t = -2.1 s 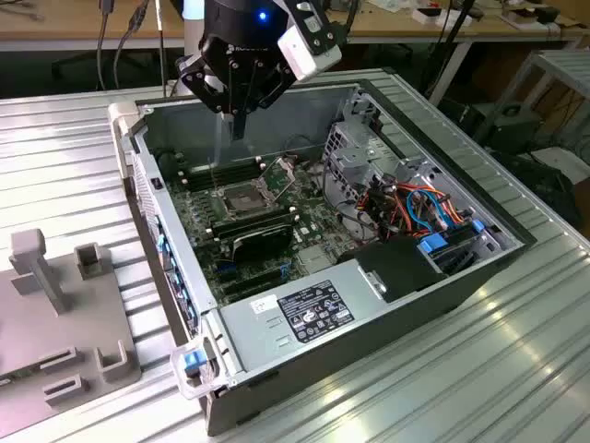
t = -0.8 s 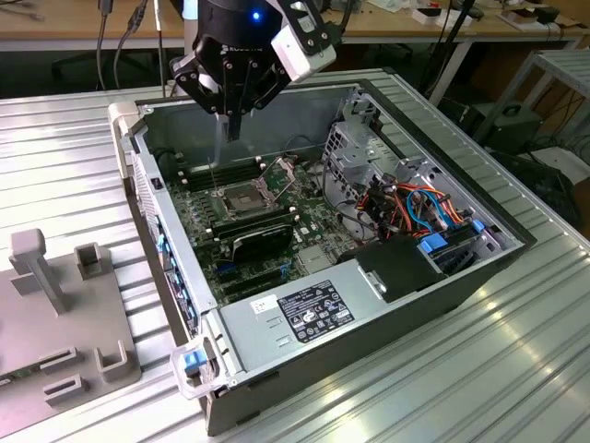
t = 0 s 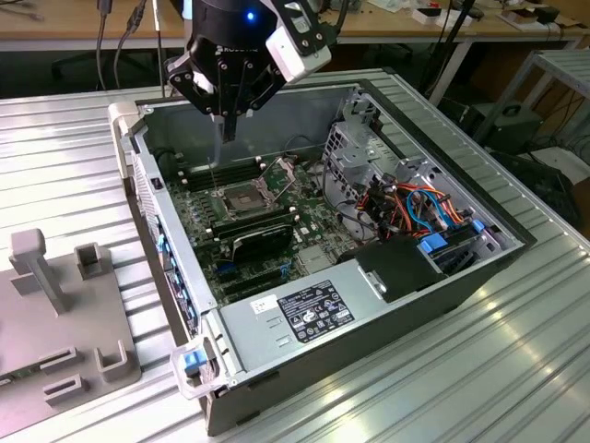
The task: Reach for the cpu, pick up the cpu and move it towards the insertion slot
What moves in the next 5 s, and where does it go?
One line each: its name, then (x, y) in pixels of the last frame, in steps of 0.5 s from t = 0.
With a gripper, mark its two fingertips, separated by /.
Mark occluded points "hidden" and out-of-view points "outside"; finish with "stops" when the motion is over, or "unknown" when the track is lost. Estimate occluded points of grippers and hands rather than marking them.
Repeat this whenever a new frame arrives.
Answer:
black two-finger gripper: (226, 141)/(231, 140) (224, 142)/(230, 141) (222, 142)/(228, 141) (221, 142)/(227, 141) (219, 143)/(225, 142) (218, 143)/(224, 142) (216, 143)/(222, 143) (214, 144)/(221, 143) (213, 144)/(219, 143) stops

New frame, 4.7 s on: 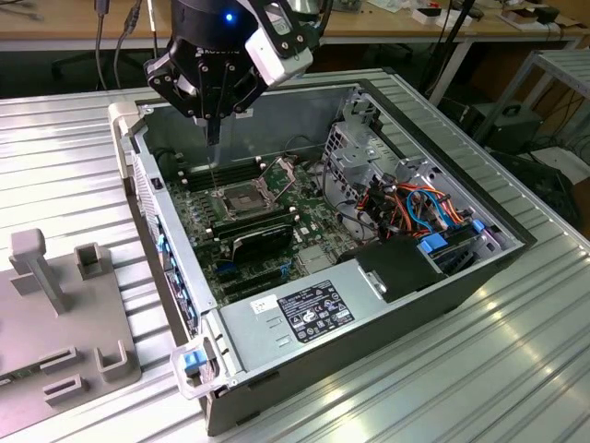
black two-finger gripper: (210, 145)/(217, 144) (208, 145)/(215, 144) (207, 146)/(213, 144) (205, 146)/(212, 144) (204, 147)/(210, 145) (202, 147)/(208, 145) (195, 148)/(201, 146) (188, 149)/(195, 148) (182, 150)/(188, 149) (175, 151)/(182, 150) (167, 153)/(174, 152)

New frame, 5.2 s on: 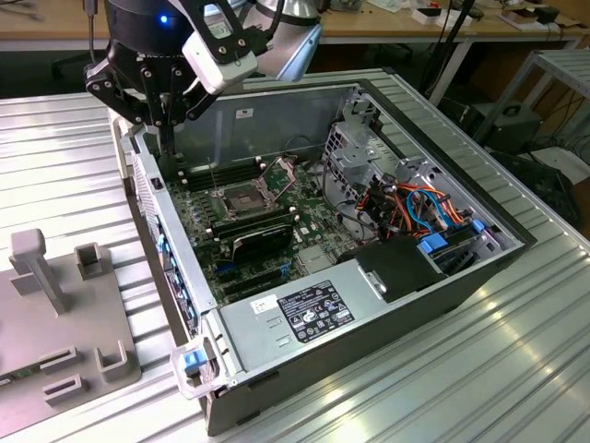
black two-finger gripper: (164, 154)/(171, 152) (158, 155)/(165, 153) (152, 156)/(159, 154) (147, 157)/(155, 155) (143, 158)/(150, 156) (135, 159)/(143, 157) (125, 161)/(133, 159) (116, 163)/(123, 161) (104, 165)/(112, 163) (91, 167)/(99, 165) (79, 169)/(87, 168)

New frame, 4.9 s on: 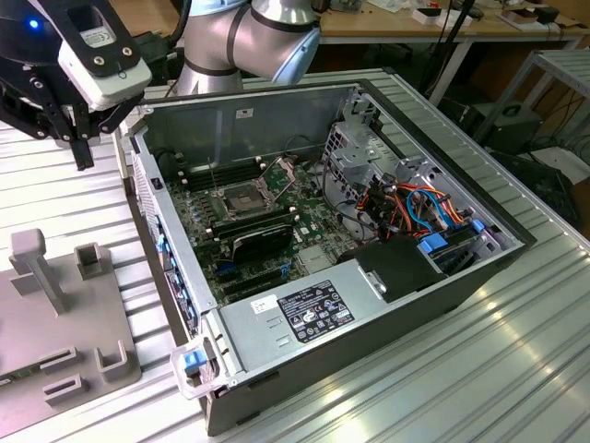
black two-finger gripper: (81, 169)/(89, 167) (68, 172)/(77, 169) (57, 174)/(66, 172) (47, 176)/(57, 173) (41, 177)/(50, 175) (38, 178)/(47, 175) (36, 178)/(45, 176) (32, 179)/(42, 177) (22, 181)/(32, 179) (9, 184)/(18, 181) (1, 186)/(9, 183)

